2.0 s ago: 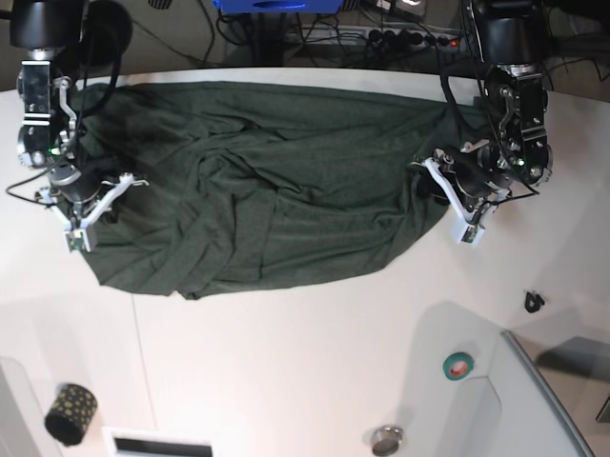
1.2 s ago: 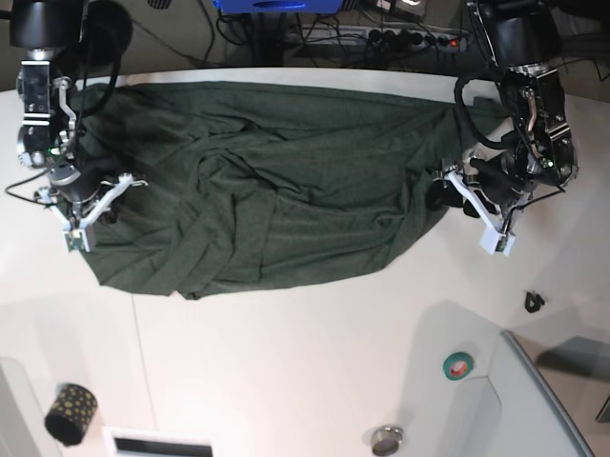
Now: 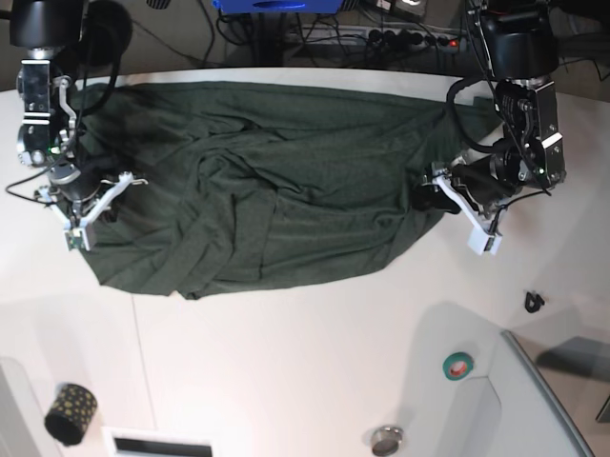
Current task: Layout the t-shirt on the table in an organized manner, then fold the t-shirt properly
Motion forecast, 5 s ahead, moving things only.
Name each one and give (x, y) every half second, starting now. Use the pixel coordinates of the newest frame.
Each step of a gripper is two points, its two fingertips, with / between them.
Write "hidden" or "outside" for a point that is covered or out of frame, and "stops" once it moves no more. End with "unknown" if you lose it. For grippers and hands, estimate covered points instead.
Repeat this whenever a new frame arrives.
dark green t-shirt: (262, 183) (262, 183) (262, 183) (266, 184) (283, 191) (298, 197) (301, 200) (281, 204) (276, 208) (280, 218) (279, 221)
robot's left gripper: (440, 205)/(415, 202) (422, 198)/(401, 196) (426, 199)/(407, 197) (419, 199)/(418, 199) (455, 227)/(453, 227) (476, 243)/(475, 243) (463, 232)/(462, 232) (473, 257)/(472, 257) (470, 294)/(468, 294) (463, 347)/(461, 347) (433, 353)/(432, 352)
robot's right gripper: (120, 223)/(120, 223) (120, 223)/(120, 223) (120, 223)/(120, 223) (121, 223)/(120, 223) (121, 223)/(120, 223) (127, 222)/(127, 222) (183, 208)/(182, 208) (140, 213)/(140, 213) (129, 212)/(128, 212) stops

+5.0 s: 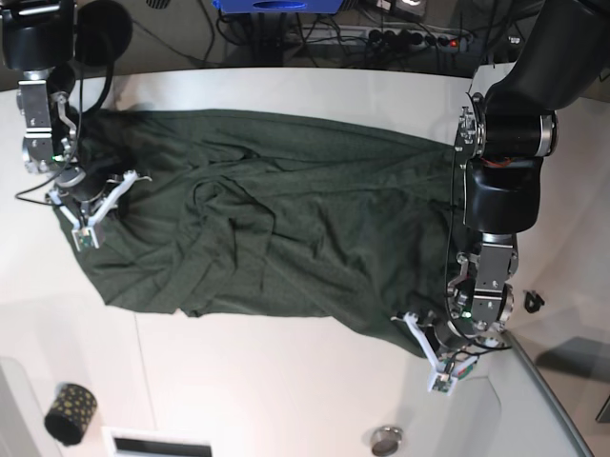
dark green t-shirt: (279, 221) (278, 221) (274, 220) (270, 220) (270, 219) (277, 211) (288, 195) stops
robot's left gripper: (433, 353)/(432, 352) (452, 344)/(450, 344) (477, 367)/(423, 357) (460, 267)/(460, 267) (462, 200)/(461, 200) (488, 155)/(488, 155) (490, 137)/(490, 137) (504, 172)/(504, 172) (550, 163)/(550, 163) (564, 147)/(564, 147) (562, 149)/(562, 149)
robot's right gripper: (126, 211)/(126, 211) (126, 211)/(126, 211) (127, 211)/(126, 211) (116, 214)/(116, 214) (129, 181)/(128, 181) (127, 163)/(127, 163) (131, 150)/(130, 150) (119, 188)/(119, 188) (108, 288)/(87, 287) (107, 292)/(87, 288) (113, 294)/(92, 290)

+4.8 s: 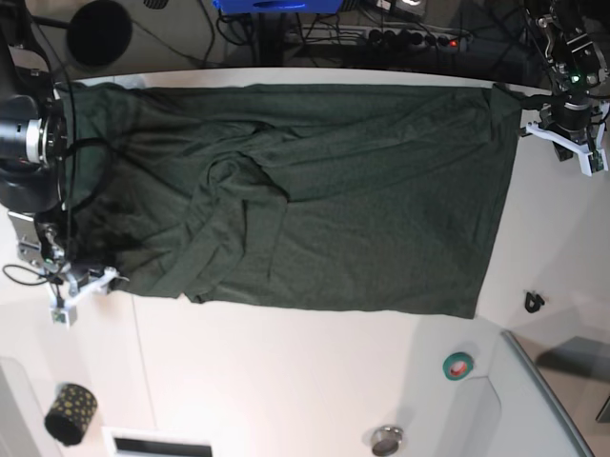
robot's left gripper: (563, 152)/(562, 153) (563, 150)/(563, 150) (563, 150)/(563, 150) (553, 172)/(553, 172) (523, 242)/(504, 249) (506, 255)/(482, 264) (496, 253)/(493, 254) (494, 255)/(494, 255) (493, 255)/(493, 256) (509, 251)/(491, 258) (520, 262)/(499, 269)
robot's right gripper: (112, 291)/(91, 286) (113, 310)/(93, 305) (121, 293)/(101, 289) (116, 291)/(108, 289) (112, 289)/(111, 289) (112, 289)/(111, 289) (112, 289)/(111, 288) (112, 291)/(111, 291) (110, 305)/(109, 305) (113, 291)/(112, 291) (119, 260)/(118, 260)

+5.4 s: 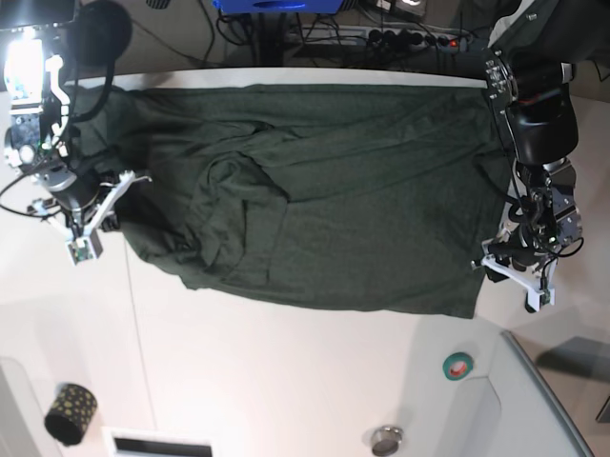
dark green t-shirt: (297, 191) (297, 191) (298, 191) (298, 190) (298, 189) (297, 183) (297, 177) (296, 176) (296, 177) (296, 179) (295, 186)
robot's left gripper: (511, 265)/(489, 272) (498, 288)/(477, 297) (501, 262)/(480, 270) (496, 255)/(474, 262) (487, 252)/(486, 253) (501, 236)/(500, 236) (512, 207)/(491, 209) (527, 239)/(494, 247) (511, 248)/(481, 261) (490, 254)/(489, 255) (492, 280)/(491, 280)
robot's right gripper: (124, 232)/(123, 232) (131, 227)/(130, 227) (129, 226)/(128, 226) (129, 230)/(128, 230) (129, 230)/(128, 230) (128, 232)/(127, 232) (128, 231)/(127, 231) (128, 231)/(127, 232) (127, 231)/(126, 232) (127, 236)/(126, 236) (123, 277)/(122, 277)

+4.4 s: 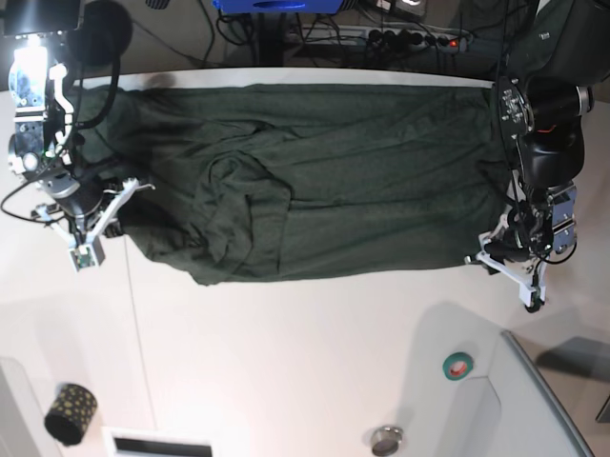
dark green t-shirt: (296, 178) (296, 185) (295, 192) (293, 191) (289, 185) (286, 180) (287, 180) (288, 180) (287, 182) (285, 181) (282, 177)
robot's left gripper: (499, 252)/(481, 257) (489, 265)/(488, 266) (499, 309)/(498, 310) (505, 304)/(504, 304) (498, 233)/(497, 233) (496, 226)/(495, 226) (496, 229)/(495, 229) (496, 229)/(495, 229) (496, 229)/(495, 229) (506, 249)/(504, 249) (505, 235)/(503, 235)
robot's right gripper: (127, 236)/(126, 237) (124, 269)/(123, 269) (119, 302)/(118, 302) (126, 292)/(126, 293) (122, 249)/(121, 250) (157, 278)/(125, 292) (164, 272)/(136, 282) (163, 261)/(143, 267) (157, 280)/(156, 280) (144, 313)/(143, 313) (143, 286)/(142, 287)

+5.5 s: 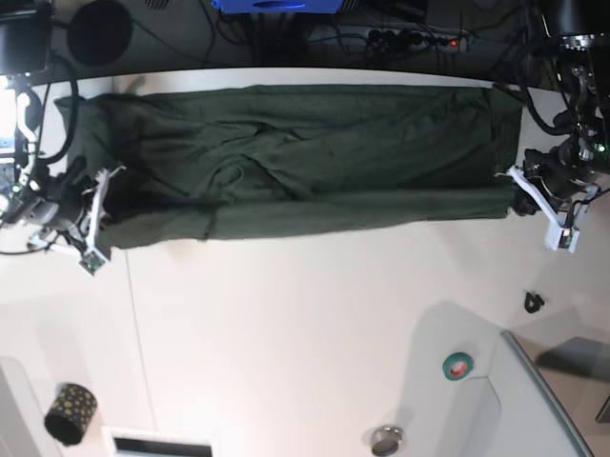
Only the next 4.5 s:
dark green t-shirt: (287, 160) (287, 158) (287, 156) (286, 155) (285, 154) (284, 153) (284, 151) stops
robot's left gripper: (517, 205)/(515, 205) (510, 180)/(508, 180) (506, 165)/(505, 164) (505, 163)/(504, 163) (505, 158)/(504, 158) (506, 153)/(505, 153) (510, 154)/(509, 154) (510, 145)/(508, 145) (509, 145)/(508, 145) (555, 147)/(528, 143)
robot's right gripper: (121, 225)/(120, 226) (119, 192)/(118, 193) (121, 182)/(120, 183) (121, 179)/(120, 180) (124, 164)/(123, 165) (127, 158)/(126, 159) (126, 162)/(125, 162) (126, 157)/(125, 158) (124, 146)/(103, 157) (75, 172)/(50, 182)

